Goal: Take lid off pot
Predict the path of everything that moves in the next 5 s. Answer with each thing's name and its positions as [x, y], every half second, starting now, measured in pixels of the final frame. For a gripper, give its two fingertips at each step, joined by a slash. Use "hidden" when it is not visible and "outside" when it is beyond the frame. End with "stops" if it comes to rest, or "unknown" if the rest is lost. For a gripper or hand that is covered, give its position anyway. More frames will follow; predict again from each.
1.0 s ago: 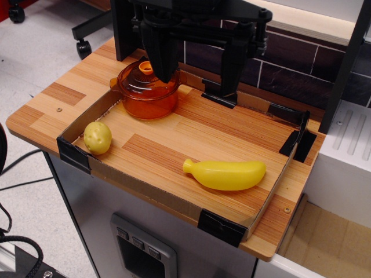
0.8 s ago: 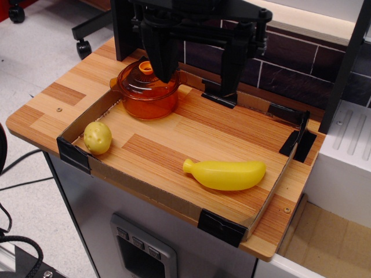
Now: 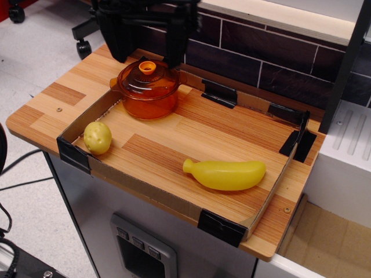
orange transparent lid: [148, 79] [148, 79] [148, 79] [148, 79] [148, 79] [149, 79] [151, 79] [157, 68] [188, 74] [213, 107] [210, 133]
black robot gripper: [121, 61]/[173, 67] [116, 61]/[161, 64] [115, 82]/[157, 86] [120, 85]/[162, 87] [125, 81]/[166, 82] [132, 79]/[166, 80] [140, 77]/[161, 78] [146, 66]/[168, 66] [176, 70]/[200, 71] [202, 101]/[228, 104] [199, 124]/[230, 127]

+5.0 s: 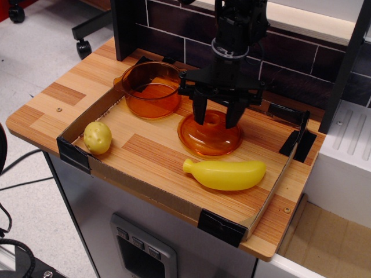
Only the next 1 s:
black robot gripper: [199, 124]/[230, 127] [187, 93]/[228, 97] [159, 63]/[209, 68]

